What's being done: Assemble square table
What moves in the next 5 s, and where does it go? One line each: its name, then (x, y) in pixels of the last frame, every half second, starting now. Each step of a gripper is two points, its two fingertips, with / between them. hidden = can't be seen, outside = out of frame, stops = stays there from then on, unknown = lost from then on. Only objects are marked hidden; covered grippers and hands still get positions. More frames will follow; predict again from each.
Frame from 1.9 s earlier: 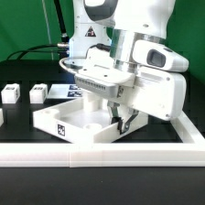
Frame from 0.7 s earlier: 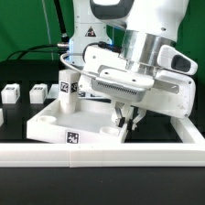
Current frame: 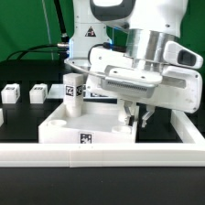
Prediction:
white square tabletop: (90, 123) (87, 123) (102, 118) (102, 119) (118, 119) (127, 117) (126, 122) stops
gripper: (138, 127)/(134, 126) (134, 128)/(131, 128) (147, 125)/(144, 124) (146, 126)/(143, 125) (161, 124)/(158, 123) (168, 123)/(165, 122) (165, 119)/(153, 115) (172, 92)/(137, 81) (128, 72)/(93, 63) (127, 74)/(93, 65) (96, 76)/(72, 71)

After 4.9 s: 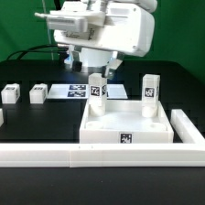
gripper: (103, 77)/(77, 71) (69, 74)/(54, 70) (66, 75)/(60, 72) (44, 78)/(60, 79) (40, 79)/(65, 80) (33, 78)/(65, 81) (35, 79)/(68, 82) (17, 80)/(47, 79) (17, 82)/(46, 80) (17, 83)/(45, 82) (20, 85)/(48, 85)

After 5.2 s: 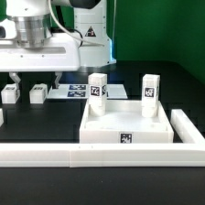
white table leg: (38, 94) (38, 94) (38, 94) (38, 94) (38, 94) (38, 94) (38, 94) (38, 94) (38, 94) (44, 90) (51, 86)
gripper: (23, 88)/(51, 88) (28, 90)/(55, 89) (30, 87)/(57, 84) (28, 83)/(56, 80) (27, 82)/(55, 83) (25, 84)/(53, 84) (27, 87)/(53, 87) (27, 90)/(53, 90) (27, 94)/(53, 93) (37, 95)/(48, 94) (41, 90)/(52, 89)

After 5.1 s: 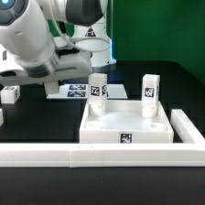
white table leg: (52, 85) (57, 79) (58, 74) (53, 72) (48, 74) (57, 75) (72, 73) (88, 77) (105, 80) (121, 82) (129, 80)
gripper: (44, 87)/(56, 86) (54, 75)/(66, 73) (53, 78)/(66, 75) (46, 76)/(61, 74) (40, 80)/(54, 79) (53, 76)/(69, 76) (64, 75)/(80, 75) (85, 78)/(101, 77) (112, 85)/(128, 84) (112, 85)/(128, 83) (121, 83)/(138, 82)

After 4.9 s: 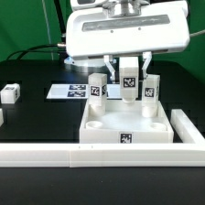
white table leg: (129, 79) (130, 82) (141, 86) (149, 90) (154, 96) (158, 101) (159, 103) (159, 106) (160, 106) (162, 105) (162, 104)
gripper: (120, 82)/(136, 81) (121, 84)/(138, 83) (135, 87)/(152, 86) (137, 90)/(154, 89) (143, 95)/(160, 94) (148, 100)/(164, 99) (150, 103)/(166, 101) (150, 108)/(166, 107) (153, 107)/(169, 106) (152, 108)/(168, 107) (142, 109)/(178, 107)

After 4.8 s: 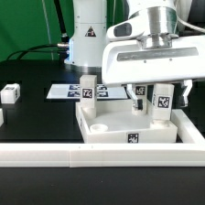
white square tabletop: (125, 122) (125, 122) (125, 122) (125, 122) (125, 122) (128, 122) (128, 122) (132, 122) (135, 122) (137, 121) (137, 121)
white table leg: (162, 104) (162, 104) (162, 104) (162, 104) (162, 104) (163, 103) (163, 103) (166, 104) (170, 105) (172, 106) (173, 106)
gripper: (143, 109)/(177, 107) (145, 100)/(182, 97) (147, 91)/(185, 87) (147, 99)/(183, 94) (144, 99)/(180, 93) (152, 98)/(172, 94) (154, 97)/(170, 95) (156, 99)/(173, 98) (163, 98)/(177, 99) (166, 98)/(177, 100) (160, 96)/(185, 101)

